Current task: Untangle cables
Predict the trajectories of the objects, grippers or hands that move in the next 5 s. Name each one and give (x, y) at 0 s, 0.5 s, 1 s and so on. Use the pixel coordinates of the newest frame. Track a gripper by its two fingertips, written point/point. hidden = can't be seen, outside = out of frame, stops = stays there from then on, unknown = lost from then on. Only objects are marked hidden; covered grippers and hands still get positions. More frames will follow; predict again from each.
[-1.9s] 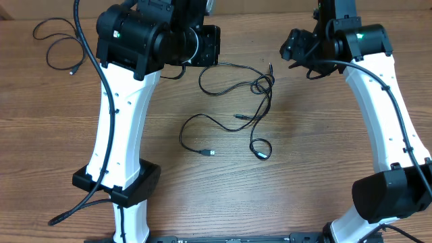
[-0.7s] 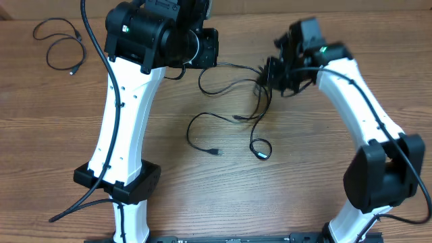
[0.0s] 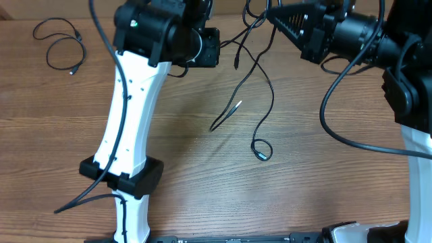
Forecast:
black cable with looped end: (255, 82) (251, 81) (251, 80) (250, 79) (243, 82) (205, 77) (197, 74) (179, 75) (170, 69) (177, 51) (140, 68)
black USB cable with coiled end: (248, 68) (251, 65) (252, 69) (252, 70) (261, 72) (293, 67) (311, 72) (330, 90) (352, 115) (356, 120) (356, 120)
robot's left gripper: (205, 57)/(216, 56) (198, 57)/(227, 53) (215, 39)/(248, 44) (217, 22)/(241, 32) (209, 35)/(209, 35) (140, 46)/(140, 46) (148, 51)/(148, 51) (132, 42)/(133, 42) (125, 38)/(125, 38) outside (109, 15)/(109, 15)
robot's right gripper: (271, 13)/(271, 13) (279, 2)/(279, 2) (278, 8)/(278, 8) (278, 11)/(278, 11) (288, 7)/(288, 7) (328, 5)/(328, 5) (342, 11)/(342, 11) (362, 28)/(363, 28) (325, 38)/(356, 55) (278, 58)/(307, 67) (247, 87)/(274, 92)

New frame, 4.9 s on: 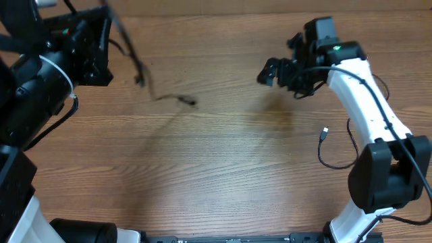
black cable with looped end: (140, 68) (139, 69) (138, 71) (138, 69) (138, 62) (137, 62) (134, 67) (147, 74) (161, 89) (177, 107) (188, 105)
robot's left gripper: (107, 14)/(107, 14) (106, 14)/(106, 14) (105, 17)/(105, 17) (103, 17)/(103, 17) (80, 34)/(80, 34) (79, 36)/(79, 36) (59, 46)/(59, 46) (95, 67)/(96, 67) (117, 79)/(118, 79) (165, 92)/(165, 92) (165, 91)/(165, 91)
robot's right gripper: (258, 81)/(285, 87) (201, 105)/(224, 97) (162, 125)/(178, 102) (156, 124)/(164, 111) (200, 87)/(201, 87) (207, 76)/(217, 74) (192, 84)/(207, 82) (194, 81)/(209, 80) (218, 75)/(231, 76) (230, 74)/(242, 76) (207, 92)/(222, 90)

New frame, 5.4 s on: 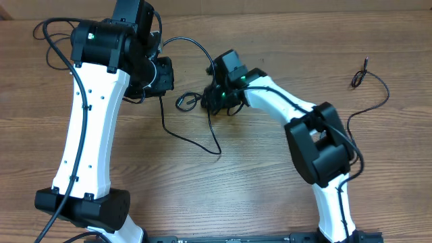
black cable with looped end: (188, 105) (190, 105) (197, 105) (197, 105) (197, 105) (196, 105) (192, 110) (186, 119) (181, 120) stops
robot's left gripper: (164, 91)/(164, 91) (162, 90)/(163, 90) (162, 88)/(163, 88) (162, 88)/(162, 88) (162, 87)/(163, 87) (162, 87)/(163, 87) (162, 86)/(164, 86) (162, 85)/(164, 84) (161, 84)/(165, 83) (167, 78)/(174, 76) (172, 76)/(181, 75)
robot's right gripper: (204, 105)/(214, 103) (222, 110)/(222, 110) (236, 106)/(245, 107) (225, 84)/(242, 81) (232, 96)/(243, 87) (229, 100)/(239, 90) (233, 93)/(233, 93) (232, 94)/(232, 94) (224, 78)/(224, 78) (222, 66)/(222, 66) (247, 65)/(259, 65)

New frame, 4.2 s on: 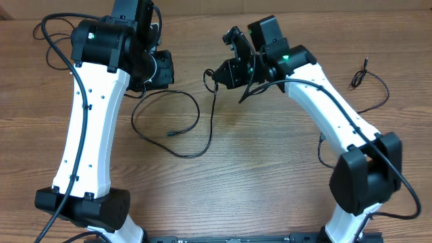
robot's left gripper: (160, 83)/(167, 82) (172, 76)/(179, 75) (172, 76)/(181, 75) (172, 76)/(181, 75) (171, 76)/(181, 75) (171, 76)/(182, 75) (171, 74)/(183, 72) (182, 74)/(194, 73) (183, 74)/(194, 73) (160, 80)/(175, 78) (154, 101)/(176, 96)
robot's right gripper: (216, 77)/(216, 77) (232, 62)/(233, 62) (236, 75)/(248, 74) (230, 88)/(240, 85) (227, 95)/(232, 92) (229, 99)/(230, 98) (217, 94)/(217, 94) (212, 84)/(212, 84) (239, 72)/(241, 71) (230, 77)/(260, 74) (234, 83)/(265, 83)

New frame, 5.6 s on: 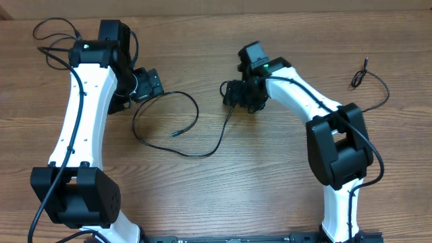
black cable with looped end: (185, 120) (181, 121) (176, 119) (174, 119) (174, 119) (174, 119) (174, 119) (174, 119) (172, 118) (167, 117) (155, 118)
robot's left gripper: (126, 108)/(158, 94) (126, 111)/(159, 97) (142, 115)/(173, 105) (183, 130)/(211, 134) (180, 140)/(202, 150) (183, 144)/(206, 159) (186, 145)/(203, 158) (185, 148)/(200, 159) (194, 151)/(194, 151) (196, 120)/(196, 120) (156, 72)/(156, 72)
robot's right gripper: (225, 103)/(243, 106) (219, 110)/(219, 110) (200, 83)/(225, 92) (270, 67)/(292, 85) stops

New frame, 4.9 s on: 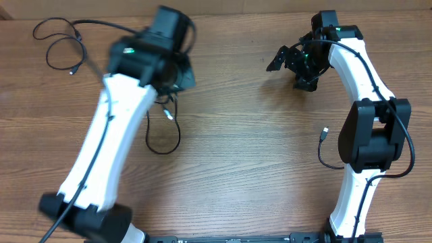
black cable with looped end: (163, 116) (120, 128) (77, 139) (73, 138) (73, 137) (74, 140) (77, 137) (80, 132) (79, 130) stops
robot's left gripper: (171, 79)/(171, 79) (74, 73)/(74, 72) (13, 91)/(13, 91) (32, 96)/(34, 89) (28, 115)/(41, 87) (24, 107)/(26, 104) (11, 129)/(15, 120) (38, 125)/(43, 106) (45, 127)/(49, 104) (61, 124)/(62, 122) (35, 128)/(36, 127)
robot's right gripper: (269, 70)/(293, 85) (269, 69)/(293, 84) (269, 69)/(293, 83) (269, 69)/(293, 84) (269, 70)/(293, 85) (269, 70)/(293, 85) (269, 70)/(293, 85) (258, 71)/(283, 84) (246, 77)/(272, 87) (241, 79)/(268, 88) (241, 79)/(268, 88)

